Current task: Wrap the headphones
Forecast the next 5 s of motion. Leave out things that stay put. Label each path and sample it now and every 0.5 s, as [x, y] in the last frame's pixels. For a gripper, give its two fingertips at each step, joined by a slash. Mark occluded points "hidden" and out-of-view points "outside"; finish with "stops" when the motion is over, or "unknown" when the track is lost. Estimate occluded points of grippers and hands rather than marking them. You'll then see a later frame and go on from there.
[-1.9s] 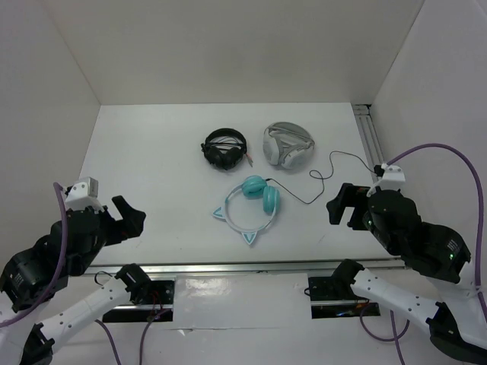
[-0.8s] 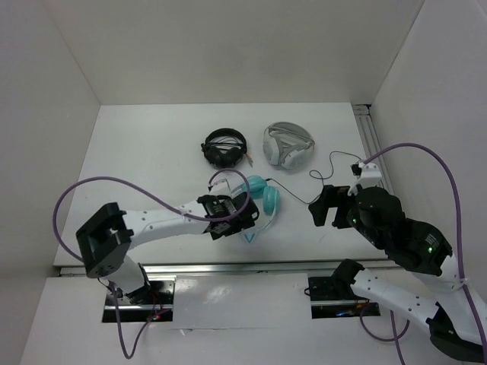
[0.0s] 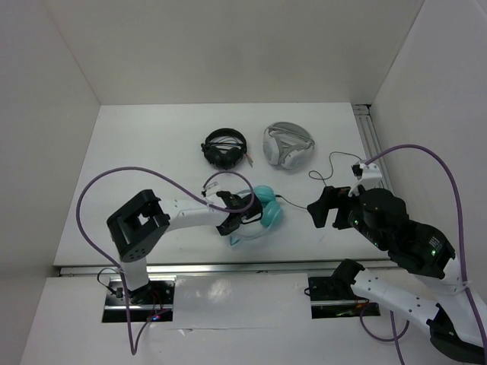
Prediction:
teal cat-ear headphones with cable: [253, 213] [226, 202] [200, 191] [184, 184] [185, 180] [186, 173] [180, 167] [176, 168] [192, 196] [223, 232] [239, 251]
robot's left gripper: [224, 229]/[227, 228] [193, 232]/[196, 231] [157, 189]/[161, 189] [144, 184]/[148, 184] [144, 179]/[149, 179] [144, 173]/[148, 172] [136, 168]/[141, 168] [136, 170]/[140, 170] [145, 182]/[150, 182] [200, 203]/[203, 205] [216, 218]/[219, 221]
robot's right gripper: [308, 206]/[336, 202] [303, 208]/[326, 201] [262, 211]/[282, 200] [244, 215]/[258, 201] [251, 220]/[263, 205] [250, 226]/[262, 211] [250, 226]/[257, 219] [252, 217]/[252, 217] [268, 193]/[268, 193] [265, 199]/[265, 199] [266, 201]/[266, 201]

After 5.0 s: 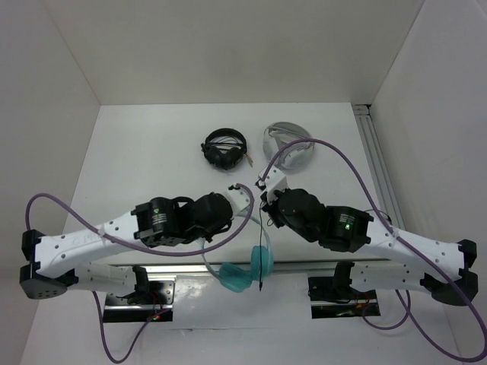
teal cat-ear headphones with cable: [239, 251] [231, 250] [215, 247] [225, 240] [242, 231] [238, 210] [224, 188] [182, 157] [186, 162] [199, 180] [219, 219]
robot's left gripper: [216, 218]/[219, 221] [212, 218]/[214, 222] [194, 209]/[197, 212] [190, 210]/[194, 212] [213, 201]/[216, 204] [202, 189]/[205, 190] [186, 185]/[190, 185] [147, 176]/[150, 173] [140, 177]/[143, 175] [166, 184]/[170, 183] [188, 209]/[192, 210]
robot's right gripper: [266, 201]/[266, 201] [258, 208]/[258, 208] [228, 212]/[235, 204] [217, 204]/[228, 188] [223, 210]/[233, 197] [224, 213]/[225, 210] [223, 213]/[223, 213] [210, 255]/[210, 255] [212, 281]/[212, 281] [217, 244]/[217, 244] [252, 205]/[252, 205]

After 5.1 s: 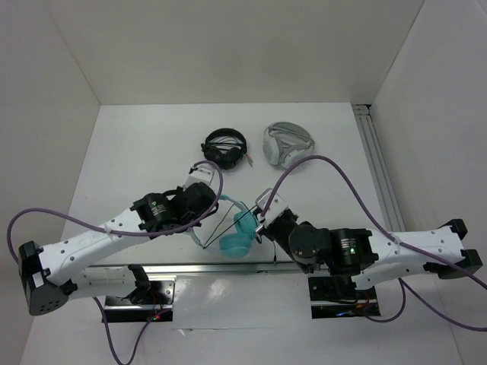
teal cat-ear headphones with cable: [224, 227] [227, 229] [224, 222] [221, 222] [218, 204] [211, 188] [204, 178] [182, 149] [191, 170] [208, 204] [217, 228]
robot's left gripper: [191, 210]/[195, 211] [197, 211]/[200, 212] [194, 200]/[198, 202] [190, 197]/[194, 199] [184, 187]/[188, 189] [172, 177]/[176, 178] [162, 175]/[167, 175] [143, 160]/[147, 158] [153, 175]/[157, 174] [168, 188]/[172, 189] [194, 209]/[197, 211]
robot's right gripper: [257, 200]/[257, 200] [261, 178]/[261, 178] [253, 177]/[253, 177] [230, 188]/[236, 181] [221, 203]/[228, 196] [224, 211]/[224, 211] [221, 216]/[221, 216] [208, 244]/[208, 244] [197, 256]/[197, 256] [215, 236]/[215, 236] [226, 227]/[226, 227]

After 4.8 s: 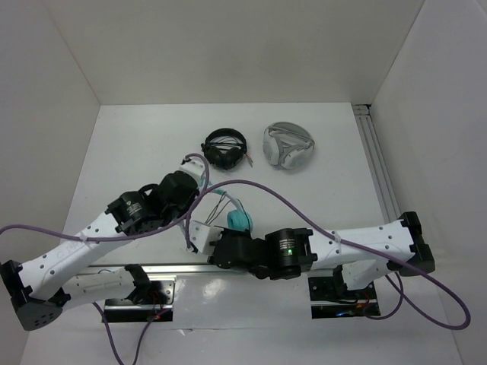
teal cat-ear headphones with cable: [215, 220] [218, 240] [224, 242] [224, 239] [224, 235] [225, 232] [219, 220] [196, 185] [168, 144] [168, 141] [168, 147]
robot's left gripper: [186, 200]/[190, 201] [197, 215]/[200, 217] [203, 217]/[206, 219] [201, 210]/[204, 212] [202, 209]/[205, 211] [194, 202]/[197, 204] [196, 205]/[199, 207] [156, 182]/[160, 181] [138, 152]/[140, 150] [142, 152]/[145, 150] [148, 167]/[152, 163]
robot's right gripper: [220, 234]/[220, 234] [241, 218]/[241, 218] [247, 213]/[247, 213] [245, 211]/[246, 210] [246, 210]/[252, 200] [249, 207]/[260, 192] [251, 202]/[268, 184] [251, 190]/[279, 175] [254, 198]/[282, 182] [257, 204]/[285, 188] [256, 204]/[283, 188]

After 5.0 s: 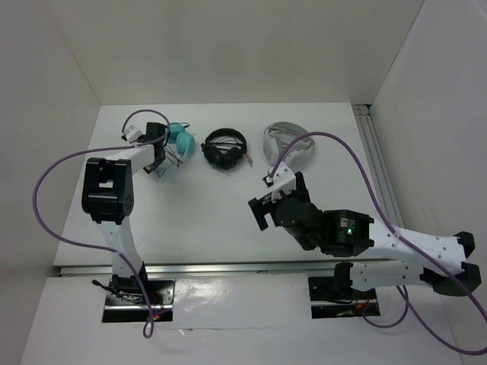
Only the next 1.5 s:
robot's left gripper: [147, 168]/[154, 162] [140, 168]/[157, 152] [120, 156]/[143, 139] [87, 202]/[116, 188]
robot's right gripper: [256, 204]/[283, 188] [256, 205]/[284, 188] [277, 187]/[310, 179] [339, 183]/[368, 180]

